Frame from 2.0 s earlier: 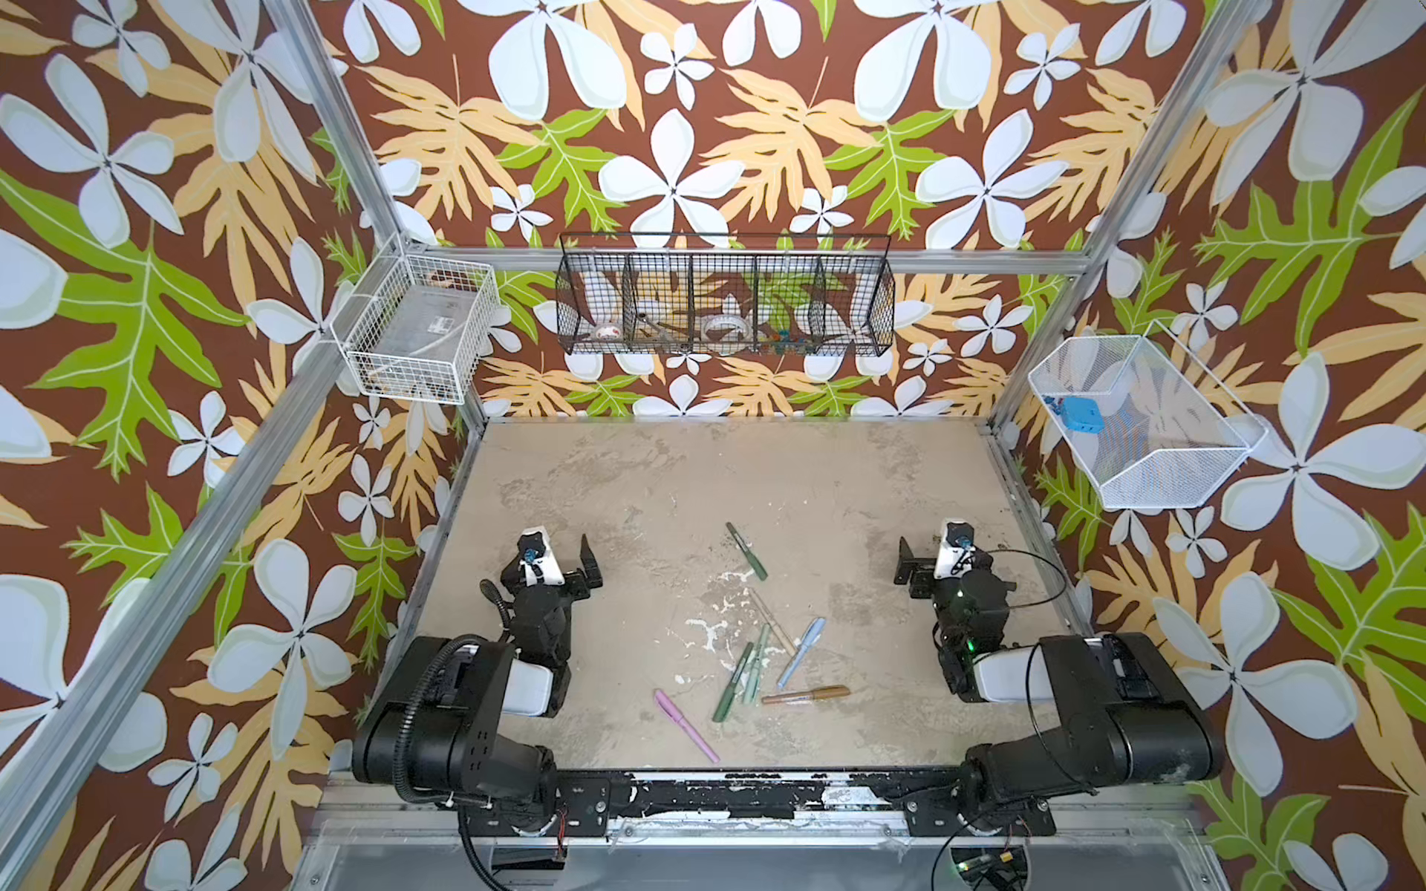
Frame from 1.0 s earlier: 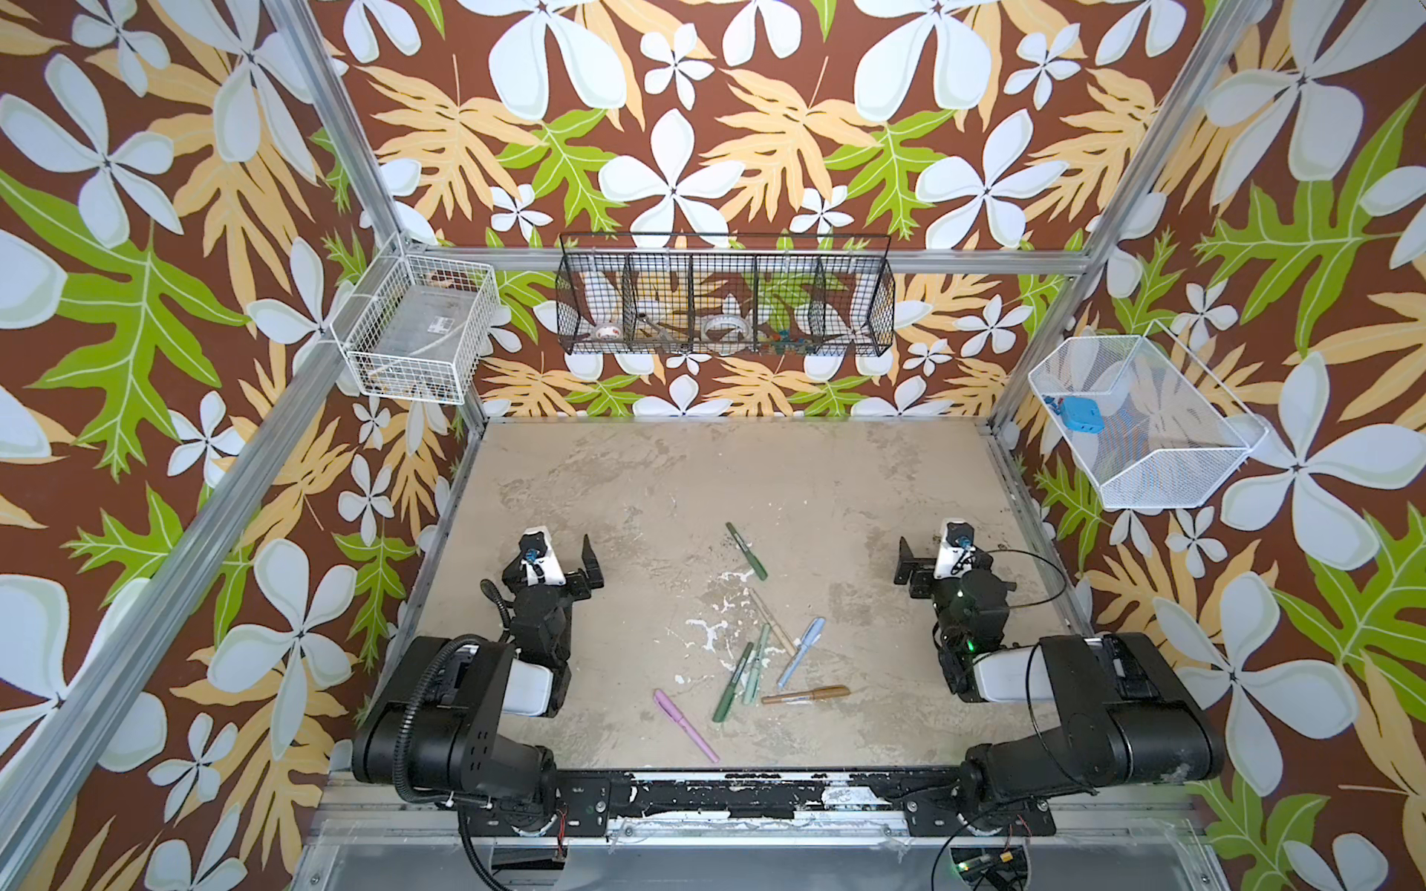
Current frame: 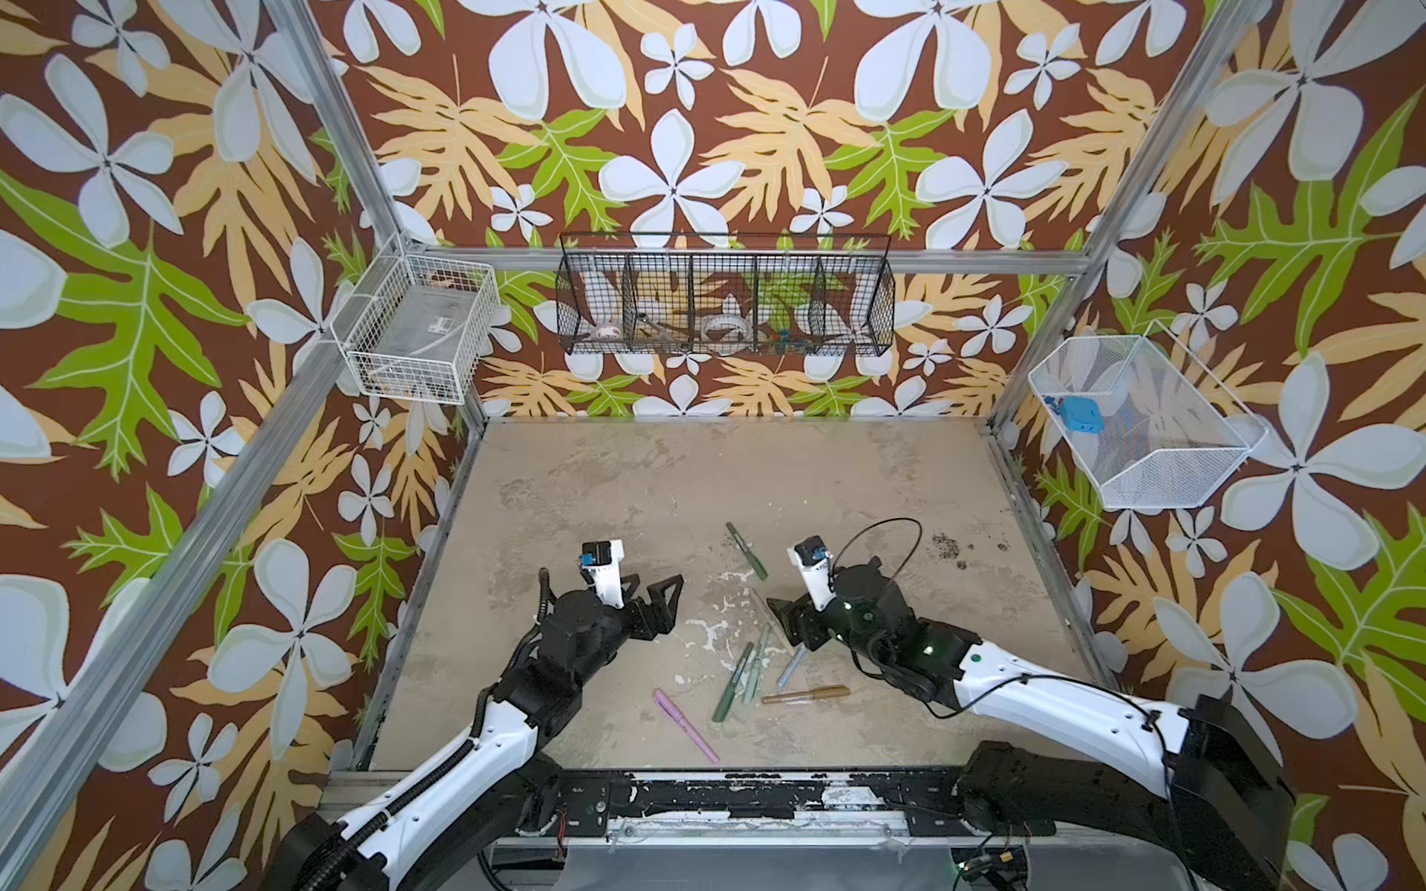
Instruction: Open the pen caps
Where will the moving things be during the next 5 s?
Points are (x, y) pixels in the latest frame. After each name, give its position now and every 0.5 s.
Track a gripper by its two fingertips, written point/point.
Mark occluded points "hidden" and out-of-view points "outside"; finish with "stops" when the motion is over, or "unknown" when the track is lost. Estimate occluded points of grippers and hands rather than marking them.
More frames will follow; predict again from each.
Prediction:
beige pen: (771, 619) (771, 619) (771, 619) (771, 619) (771, 619) (770, 613) (764, 579) (783, 553) (801, 577) (795, 598) (792, 611)
robot's left gripper: (640, 578)/(681, 580) (656, 587)/(693, 597) (677, 596)/(712, 608) (679, 595)/(714, 608) (679, 595)/(714, 608) (682, 598)/(716, 611) (688, 573)/(720, 585) (713, 550)/(741, 583) (761, 584)/(782, 629) (783, 610)/(794, 648) (788, 618)/(797, 654)
robot's right gripper: (770, 600)/(806, 576) (752, 621)/(779, 598) (758, 627)/(777, 607) (759, 625)/(777, 609) (757, 616)/(771, 605) (753, 611)/(761, 605) (757, 589)/(760, 587) (775, 545)/(780, 541) (792, 571)/(796, 566) (790, 587)/(793, 581) (784, 602)/(786, 595)

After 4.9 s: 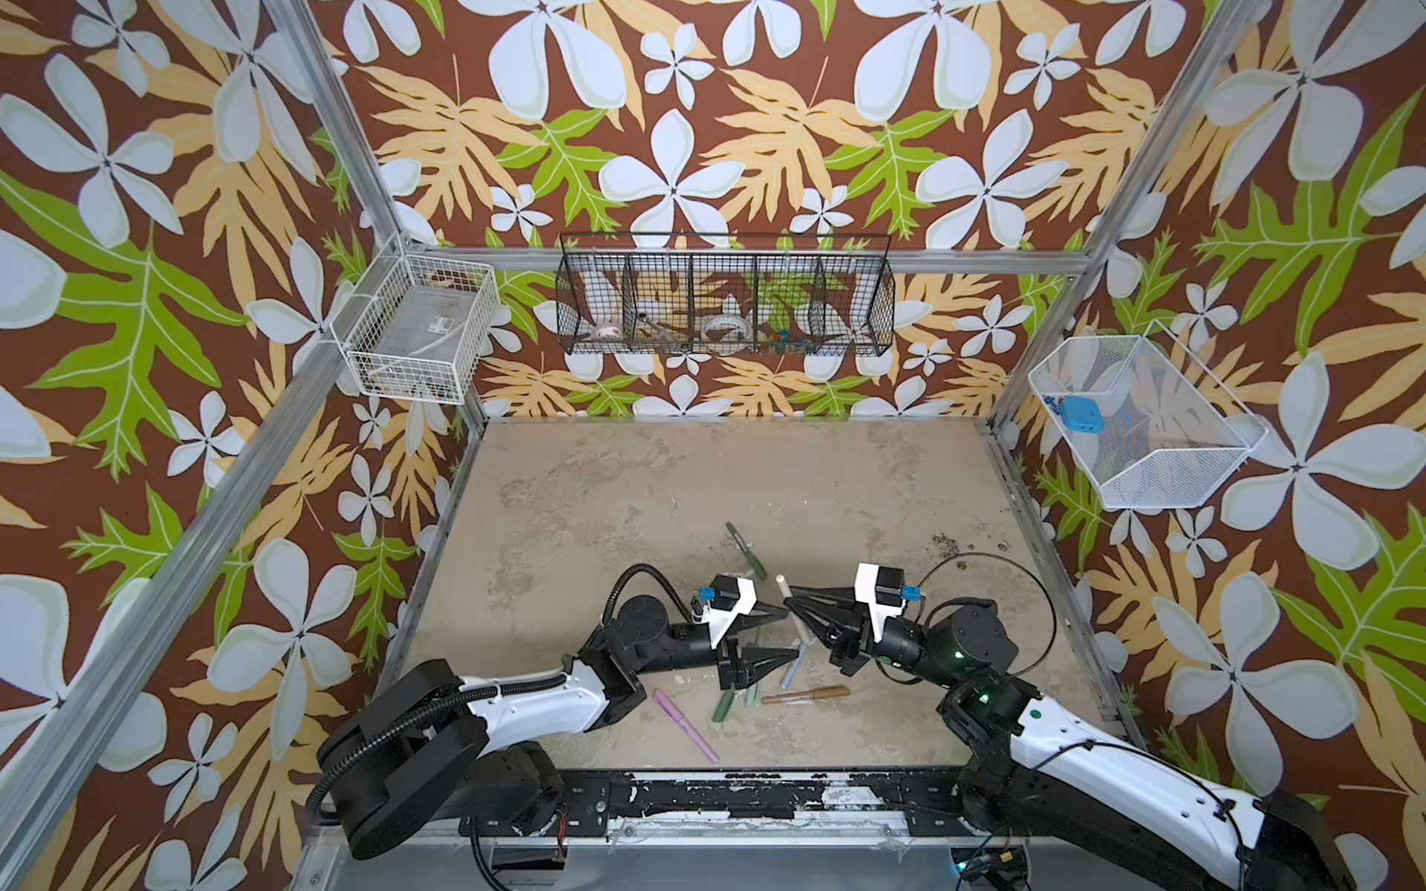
beige pen: (793, 610) (785, 615) (781, 618) (773, 639) (742, 762) (742, 762) (742, 762) (742, 762) hidden hidden (769, 604)
robot's left gripper: (788, 615)/(797, 654) (792, 622)/(798, 653) (793, 625)/(797, 650) (794, 629)/(797, 649) (789, 620)/(792, 630) (743, 579)/(759, 595) (683, 618)/(717, 630) (679, 646)/(713, 655) (680, 650)/(714, 659) (680, 650)/(714, 658) (701, 580)/(740, 591)
robot's right gripper: (786, 599)/(788, 592) (778, 607)/(780, 599) (775, 610)/(777, 603) (770, 614)/(771, 605) (769, 587)/(781, 567) (763, 572)/(782, 556) (734, 667)/(752, 639) (754, 745)/(768, 716) (742, 771)/(752, 746) (740, 761)/(744, 752) (759, 655)/(761, 652)

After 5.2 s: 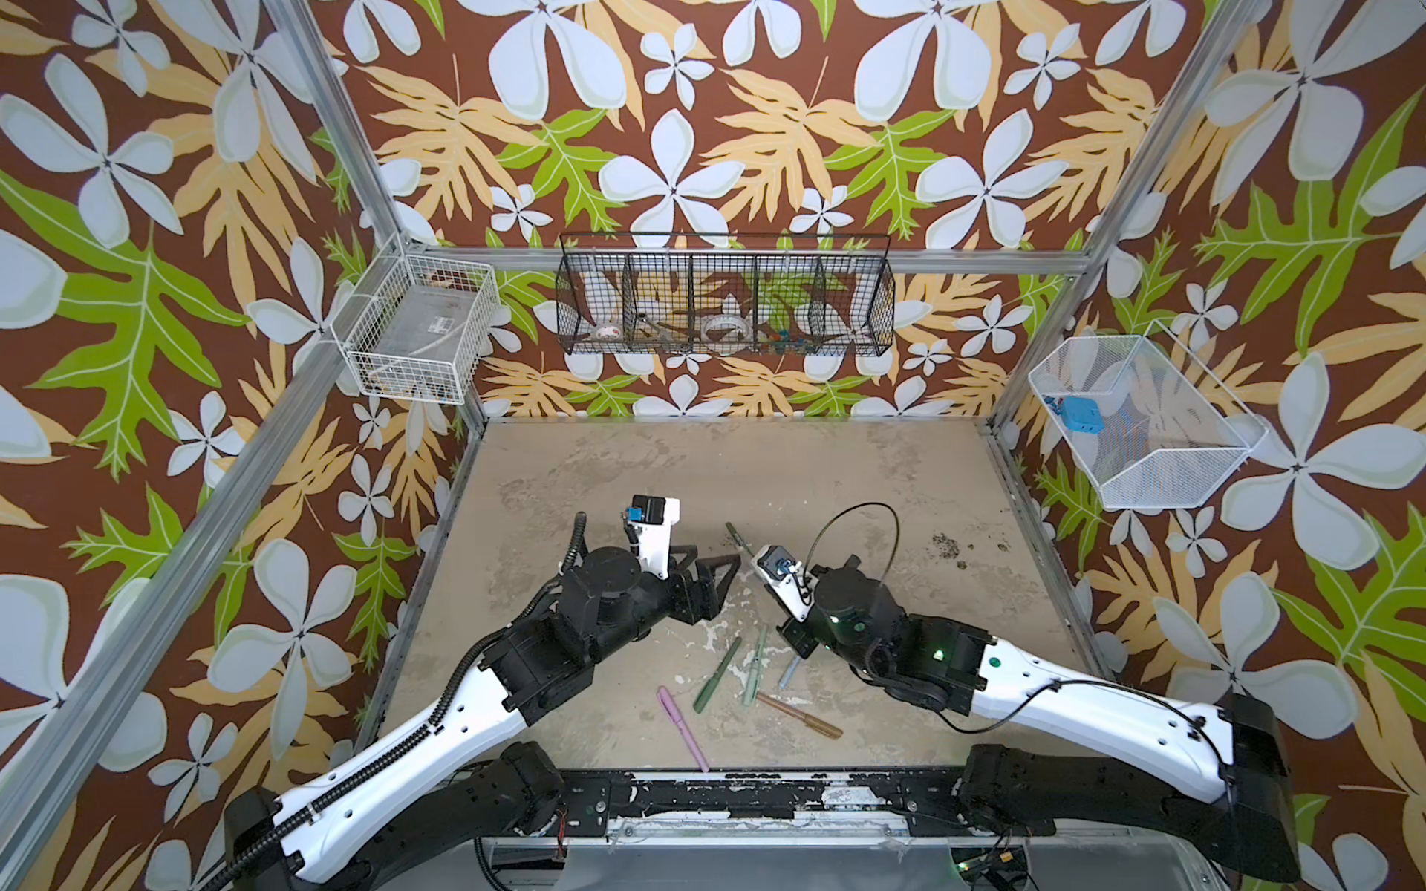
beige pen: (769, 604) (787, 552) (787, 550) (781, 562) (777, 566) (771, 564) (753, 547) (743, 555) (740, 567) (766, 595) (779, 611)
robot's left gripper: (699, 551)/(740, 561) (701, 535)/(740, 558) (731, 569)/(758, 593) (743, 567)/(765, 585) (754, 577)/(771, 593) (769, 594)/(773, 598) (747, 551)/(752, 555) (741, 553)/(746, 557) (739, 578)/(743, 583) (769, 605)/(772, 611) (781, 624)/(783, 630)
robot's right gripper: (768, 585)/(770, 583) (784, 553)/(785, 551) (784, 552)/(783, 551) (778, 565)/(777, 564) (772, 573)/(771, 573) (771, 575)/(770, 574) (772, 579)/(775, 561) (767, 561)/(793, 525) (772, 605)/(779, 576) (780, 625)/(783, 593) (777, 617)/(779, 593)

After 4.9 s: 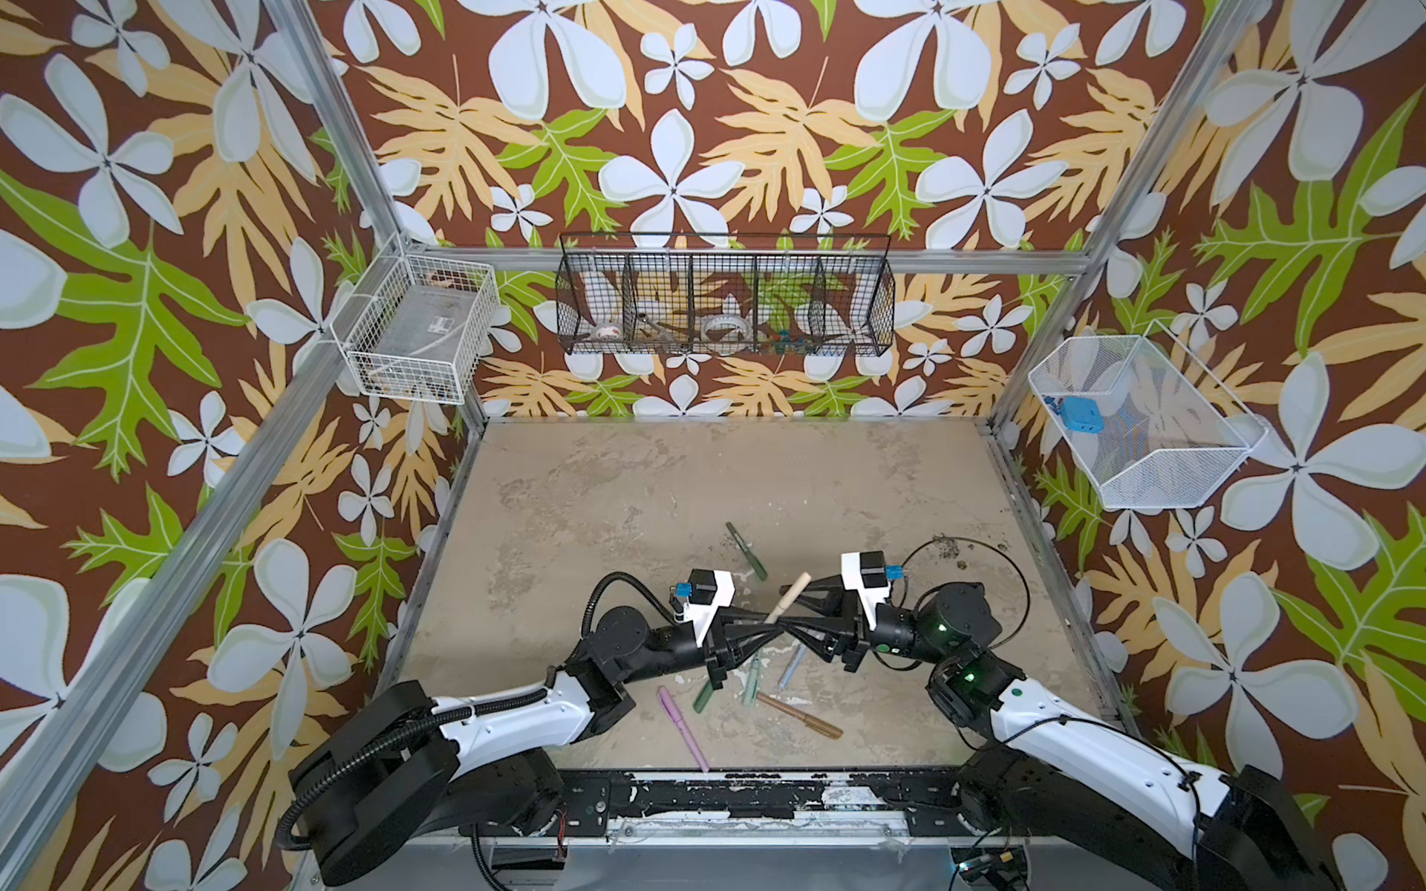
beige pen: (778, 610) (787, 613) (787, 613) (775, 614) (763, 616) (754, 616) (759, 610) (754, 607) (745, 600) (728, 597) (719, 595)
robot's left gripper: (780, 621)/(782, 628) (788, 627)/(790, 634) (783, 611)/(793, 644) (744, 585)/(768, 630) (738, 585)/(754, 608) (757, 599)/(761, 605) (742, 579)/(747, 585) (735, 582)/(740, 588) (739, 575)/(744, 579) (703, 564)/(708, 565) (697, 563)/(702, 565)
robot's right gripper: (778, 619)/(781, 592) (776, 617)/(776, 603) (776, 610)/(776, 606) (740, 608)/(741, 605) (733, 623)/(734, 619) (732, 630)/(733, 626) (732, 645)/(744, 600) (728, 635)/(733, 614) (726, 622)/(727, 618) (715, 613)/(716, 610) (706, 614)/(707, 611)

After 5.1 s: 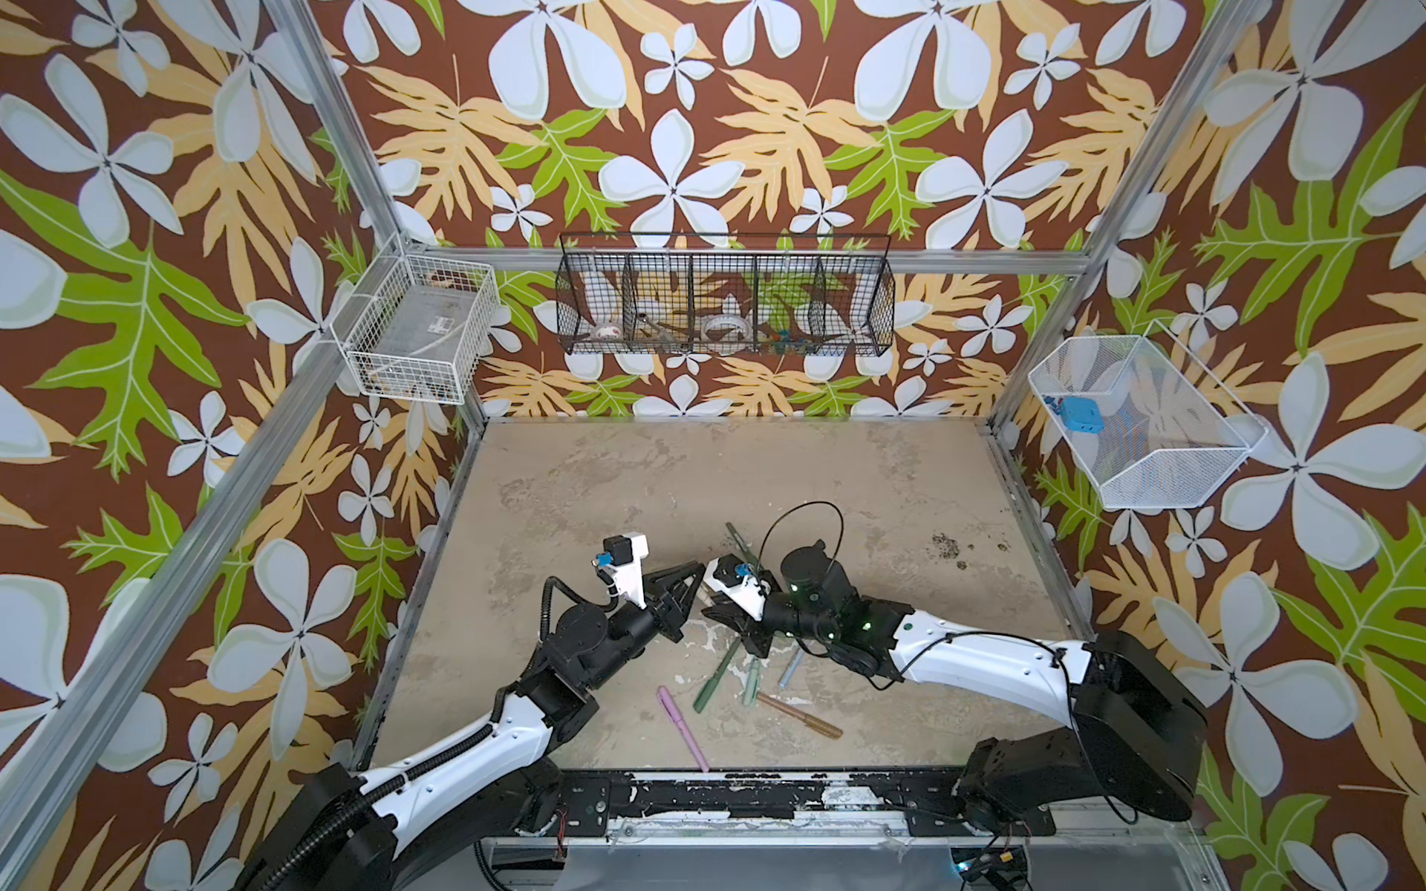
beige pen: (717, 595) (717, 600) (720, 608) (726, 620) (758, 602) (811, 572) (836, 561) (839, 561) (840, 561) hidden hidden
robot's left gripper: (697, 563)/(702, 565) (699, 572)/(703, 575) (697, 575)/(701, 578) (682, 556)/(686, 559) (665, 546)/(670, 548) (643, 543)/(649, 542) (649, 551)/(655, 549) (659, 554)/(665, 553) (657, 563)/(670, 560) (648, 562)/(678, 555) (680, 551)/(710, 552)
robot's right gripper: (705, 614)/(706, 611) (705, 625)/(706, 621) (704, 629)/(705, 626) (716, 634)/(717, 630) (739, 609)/(741, 606) (812, 564)/(815, 563) (832, 560)/(834, 560) (829, 562)/(832, 562) (824, 565)/(843, 563) (795, 563)/(827, 553) (760, 583)/(783, 566)

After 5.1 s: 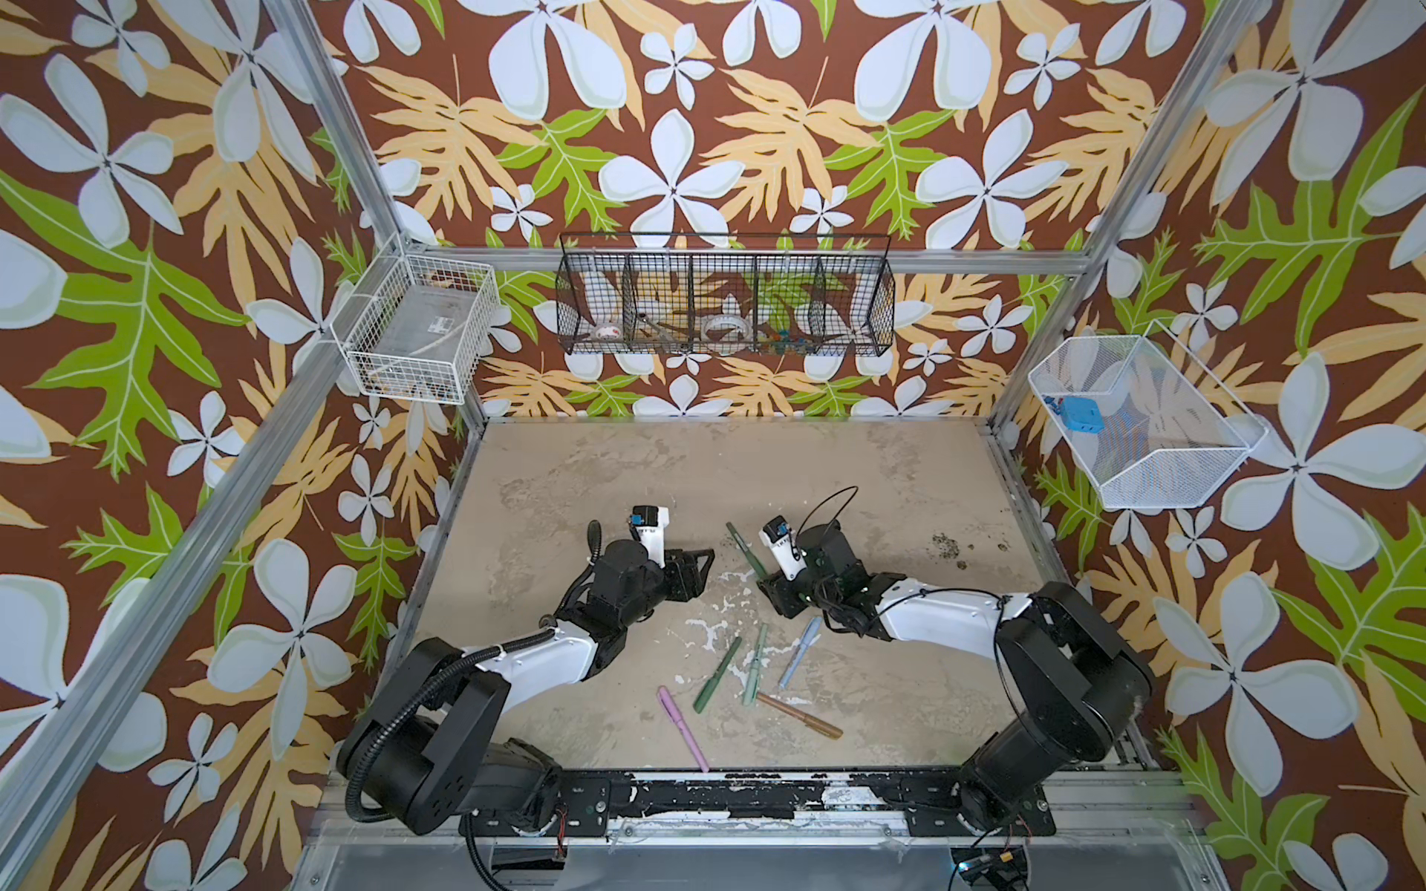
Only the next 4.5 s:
green pen with dark cap: (746, 550) (749, 551) (751, 552) (752, 555) (748, 570) (743, 585) (741, 589) (740, 590) (724, 592) (706, 590)
robot's left gripper: (684, 553)/(713, 554) (696, 557)/(723, 558) (698, 559)/(724, 560) (696, 556)/(721, 559) (697, 547)/(720, 558) (701, 548)/(721, 558) (711, 553)/(722, 559) (720, 556)/(722, 557) (709, 558)/(712, 560) (685, 570)/(689, 574)
robot's right gripper: (759, 584)/(781, 569) (755, 581)/(772, 570) (752, 569)/(759, 564) (767, 568)/(771, 565) (765, 575)/(767, 573) (747, 599)/(749, 597) (747, 600)/(748, 597) (747, 603)/(750, 597) (752, 611)/(769, 579) (744, 599)/(755, 585)

